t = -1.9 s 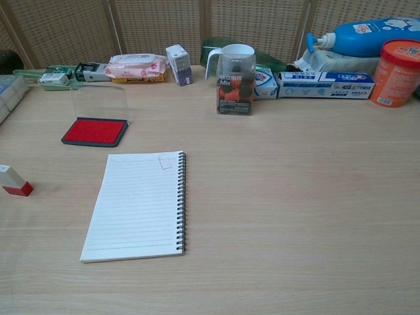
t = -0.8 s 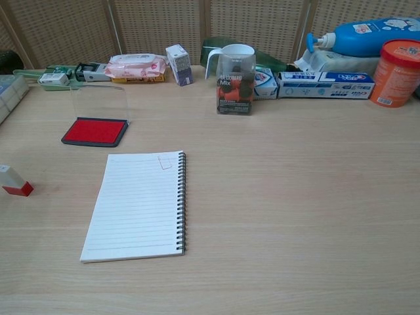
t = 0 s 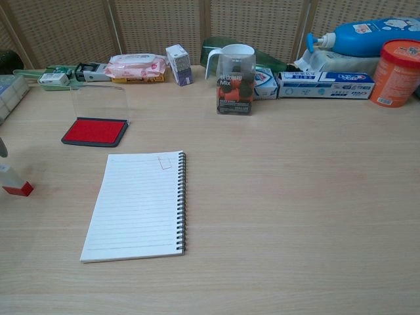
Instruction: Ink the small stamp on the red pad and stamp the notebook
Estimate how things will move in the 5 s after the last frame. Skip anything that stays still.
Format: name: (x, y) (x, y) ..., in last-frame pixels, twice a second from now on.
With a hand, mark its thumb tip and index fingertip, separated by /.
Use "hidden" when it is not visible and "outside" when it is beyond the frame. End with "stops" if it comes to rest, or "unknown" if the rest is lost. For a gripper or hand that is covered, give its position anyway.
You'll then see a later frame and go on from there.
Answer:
small white and red stamp: (14, 180) (14, 180) (14, 180) (14, 180) (14, 181) (13, 164) (23, 133) (60, 118) (79, 123) (85, 120) (79, 102)
five-fingered robot hand: (0, 173)/(5, 156) (0, 177)/(13, 159) (0, 180)/(13, 165) (0, 180)/(15, 167) (0, 180)/(10, 171) (0, 162)/(8, 154) (9, 130)/(18, 122) (49, 115)/(58, 108) (70, 122)/(79, 116) (78, 118)/(87, 112) (71, 100)/(80, 93)

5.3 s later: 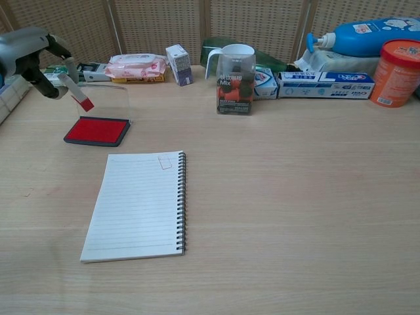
small white and red stamp: (76, 92) (115, 119) (148, 144) (150, 148) (141, 149) (124, 144) (109, 149) (110, 153) stops
five-fingered robot hand: (66, 89)/(76, 82) (106, 116)/(117, 110) (139, 141)/(151, 137) (140, 144)/(152, 141) (132, 145)/(143, 141) (115, 140)/(126, 136) (100, 146)/(112, 142) (102, 150)/(113, 147) (104, 151)/(116, 149) (105, 153)/(117, 150) (105, 155)/(117, 152)

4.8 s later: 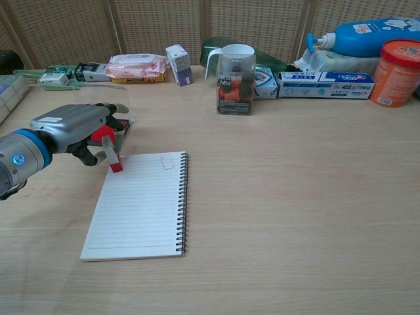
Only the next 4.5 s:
small white and red stamp: (112, 154) (111, 154) (109, 150) (78, 124) (24, 136) (24, 163) (23, 171) (26, 166) stops
five-fingered robot hand: (106, 154)/(117, 152) (104, 156)/(116, 154) (102, 151)/(114, 148) (71, 127)/(84, 123) (16, 140)/(30, 135) (16, 167)/(28, 159) (18, 175)/(24, 157) (12, 163)/(15, 145) outside outside

